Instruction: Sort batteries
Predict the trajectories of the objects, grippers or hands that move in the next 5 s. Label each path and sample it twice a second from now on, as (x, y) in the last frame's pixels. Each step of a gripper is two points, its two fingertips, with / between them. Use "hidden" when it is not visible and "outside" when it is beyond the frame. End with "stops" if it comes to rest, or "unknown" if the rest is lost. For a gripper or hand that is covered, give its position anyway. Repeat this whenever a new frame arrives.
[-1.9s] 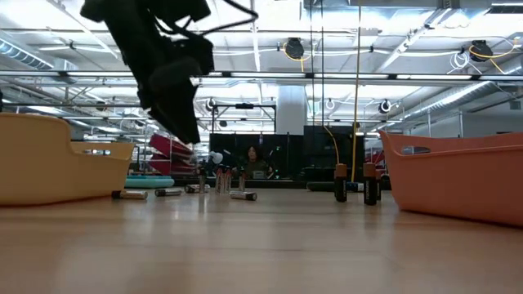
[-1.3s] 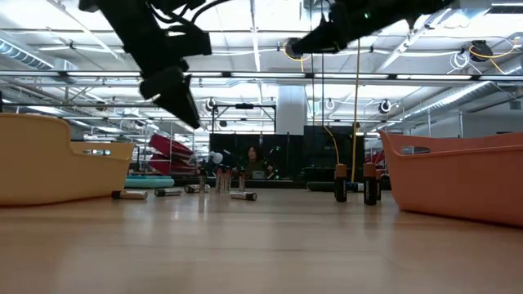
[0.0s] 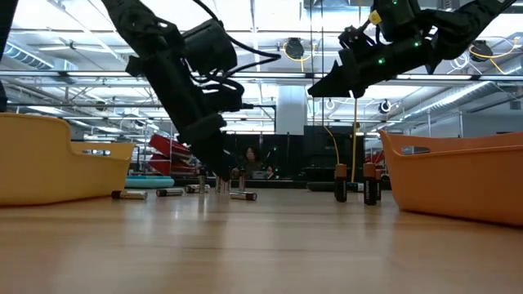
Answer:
silver and black battery: (219, 180) (219, 180) (200, 144) (80, 137) hidden hidden hidden hidden hidden hidden hidden
silver and black battery: (129, 194) (129, 194) (129, 194) (129, 194) (129, 194) (129, 194) (125, 148) (123, 120) hidden hidden hidden
silver and black battery: (169, 192) (169, 192) (169, 192) (169, 192) (169, 192) (169, 192) (169, 192) (169, 192) (169, 192) (169, 192) (165, 181)
yellow plastic bin: (64, 159) (64, 159) (64, 159) (64, 159) (64, 159) (62, 148) (64, 155) (65, 160) stops
robot's left gripper: (224, 173)/(228, 178) (226, 177)/(228, 180) (205, 133)/(206, 133) (97, 122)/(95, 114) (151, 142)/(147, 138) (144, 197)/(134, 200) (156, 172)/(155, 172) (96, 127)/(94, 125) (173, 139)/(174, 139) (174, 185)/(175, 184) (170, 201)/(170, 203)
robot's right gripper: (307, 91)/(310, 93) (307, 93)/(311, 95) (309, 97)/(312, 99) (308, 97)/(312, 100) (309, 98)/(312, 101) (309, 98)/(312, 101) (309, 99)/(313, 102) (310, 100)/(313, 103) stops

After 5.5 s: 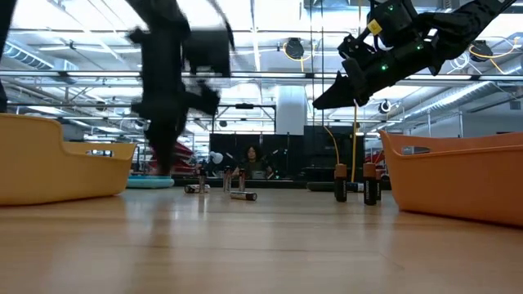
silver and black battery: (202, 181) (202, 181) (202, 181) (202, 181) (202, 181) (203, 181) (203, 158) (138, 108) hidden hidden hidden
robot's left gripper: (166, 172)/(166, 172) (113, 116)/(111, 114) (189, 118)/(192, 117) (192, 167)/(193, 172) (201, 174)/(205, 180) (202, 182)/(204, 185) (204, 174)/(204, 174) (90, 118)/(89, 117) (145, 120)/(146, 122) (211, 154)/(212, 159) (222, 169)/(225, 173)

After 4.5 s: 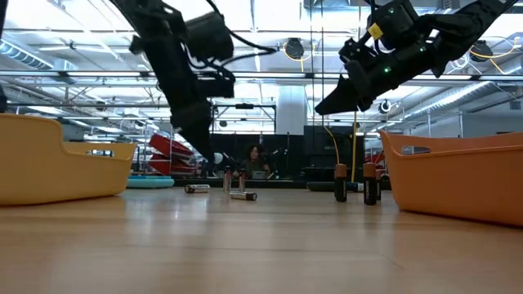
silver and black battery: (227, 180) (227, 180) (227, 180) (217, 167) (72, 148) hidden hidden hidden hidden hidden hidden
robot's left gripper: (211, 154)/(212, 159) (222, 169)/(225, 173) (230, 180)/(232, 182) (217, 170)/(217, 171) (66, 161)/(62, 159) (116, 146)/(106, 146) (206, 125)/(210, 128) (219, 120)/(224, 122) (229, 98)/(233, 96) (233, 59)/(234, 51) (210, 23)/(207, 10)
robot's right gripper: (313, 108)/(316, 111) (313, 108)/(316, 111) (313, 108)/(316, 111) (314, 110)/(317, 113) (311, 103)/(314, 108) (308, 96)/(313, 102) (322, 136)/(324, 137) (326, 126)/(325, 129) (330, 138)/(328, 142) (333, 166)/(334, 166) (336, 166)/(338, 165)

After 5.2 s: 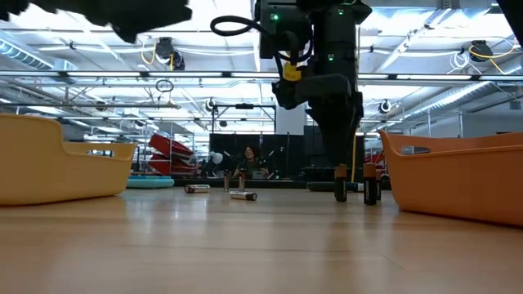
black and copper battery: (341, 183) (339, 183) (335, 183) (323, 193) (322, 195) (322, 195) (320, 157) (378, 94) (437, 57) hidden hidden
robot's left gripper: (191, 12)/outside (167, 0)/outside (167, 6)/outside (167, 9)/outside (167, 10)/outside (166, 16)/(160, 1) (167, 16)/(162, 2) outside (176, 13)/outside outside outside
robot's right gripper: (333, 166)/(337, 166) (339, 186)/(346, 184) (337, 193)/(340, 193) (320, 190)/(321, 190) (315, 184)/(321, 182) (320, 216)/(324, 212) (310, 170)/(311, 170) (348, 80)/(348, 81) (475, 88)/(469, 90) (426, 72)/(423, 79) (318, 120)/(325, 121)

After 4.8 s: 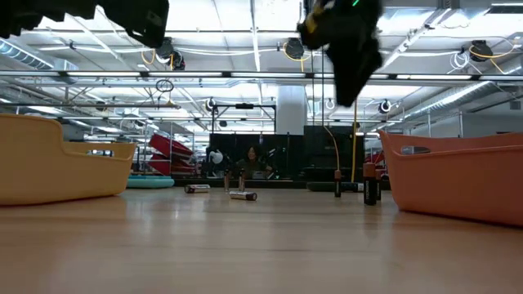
black and copper battery: (337, 184) (337, 184) (337, 184) (337, 184) (337, 184) (337, 184) (337, 184) (348, 173) (400, 96) hidden hidden
robot's left gripper: outside outside (174, 1)/outside (174, 6)/outside (174, 7)/outside (175, 10)/outside (175, 10)/outside (175, 10)/outside (176, 17)/outside stops
robot's right gripper: (337, 106)/(344, 108) (313, 140)/(322, 140) (330, 174)/(339, 171) (339, 184)/(348, 181) (335, 194)/(344, 191) (332, 196)/(339, 195) (336, 195)/(337, 195) (346, 188)/(346, 188) (398, 109)/(398, 111) (448, 88)/(441, 96) (373, 120)/(381, 122)

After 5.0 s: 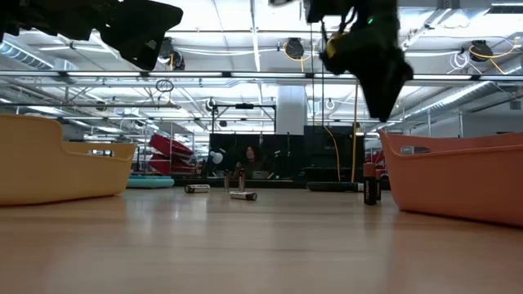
black and copper battery: (378, 185) (378, 185) (378, 185) (378, 185) (378, 185) (378, 185) (371, 181) (357, 122) (398, 112) (434, 159) (391, 198)
robot's left gripper: (179, 17)/outside (175, 17)/outside outside outside outside outside (161, 3)/outside (158, 11)/outside (179, 60)/(160, 41) (215, 95)/(219, 85) (217, 138)/(226, 135)
robot's right gripper: (373, 120)/(381, 122) (368, 164)/(379, 165) (373, 179)/(383, 177) (373, 176)/(383, 177) (375, 178)/(385, 178) (385, 199)/(393, 197) (387, 197)/(387, 197) (333, 128)/(333, 128) (466, 100)/(466, 102) (434, 128)/(431, 139) (375, 45)/(372, 53)

